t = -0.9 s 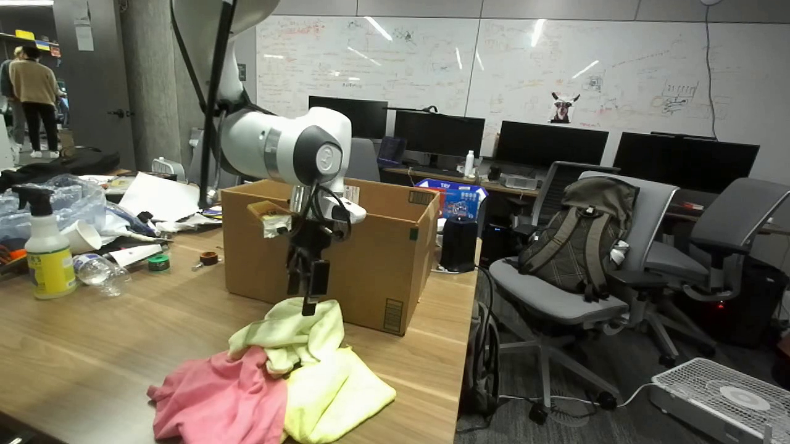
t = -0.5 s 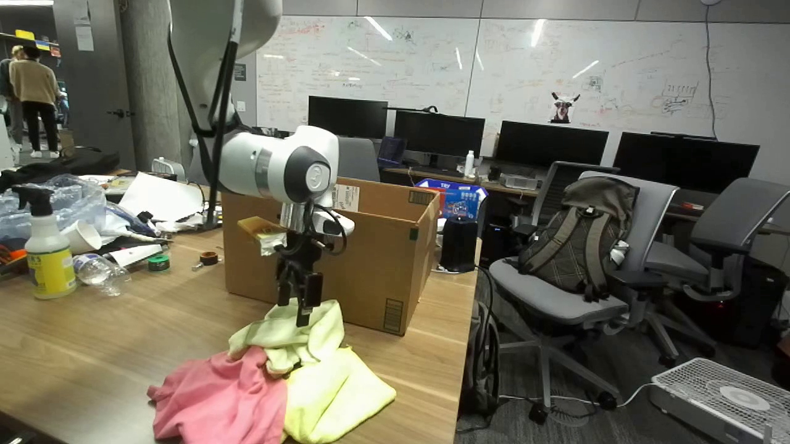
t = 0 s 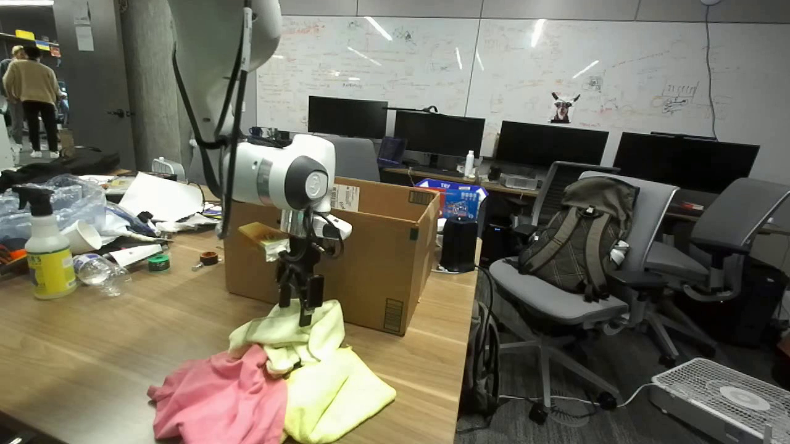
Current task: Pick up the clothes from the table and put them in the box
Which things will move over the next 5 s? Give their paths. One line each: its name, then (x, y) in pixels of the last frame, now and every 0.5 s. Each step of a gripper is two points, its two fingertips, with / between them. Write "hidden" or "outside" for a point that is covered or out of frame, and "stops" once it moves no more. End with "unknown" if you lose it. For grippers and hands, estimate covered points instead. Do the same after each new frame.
pale green cloth: (294, 333) (296, 334) (299, 335) (300, 335) (301, 330) (297, 317) (277, 275) (256, 233) (240, 181) (226, 124) (241, 100)
gripper: (305, 325)/(285, 307) (321, 327)/(302, 310) (329, 335)/(309, 317) (324, 332)/(315, 324) (322, 315)/(321, 315) (317, 287)/(317, 287) (286, 222)/(286, 221) (262, 167)/(261, 166) (242, 111)/(242, 111) (232, 46)/(232, 45) (246, 9)/(246, 8)

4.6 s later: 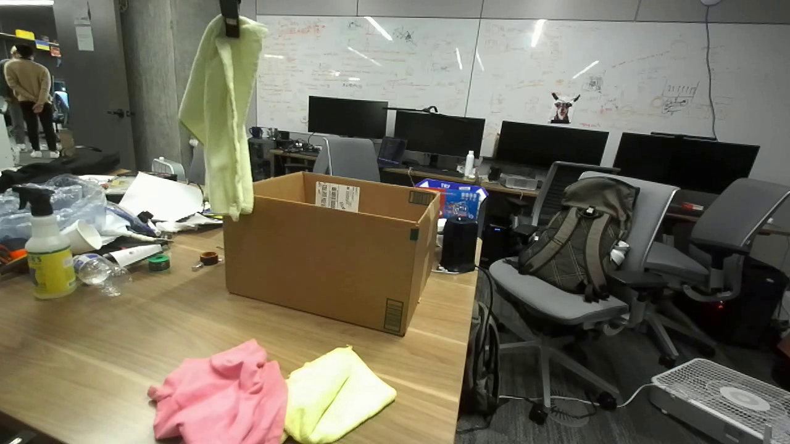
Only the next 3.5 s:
pale green cloth: (223, 112) (245, 97) (267, 82) (289, 77) hidden hidden hidden hidden
gripper: (233, 36)/(234, 35) (250, 5)/(250, 5) (278, 6)/(279, 5) (301, 4)/(301, 3) (344, 2)/outside (316, 9)/(320, 8) outside outside

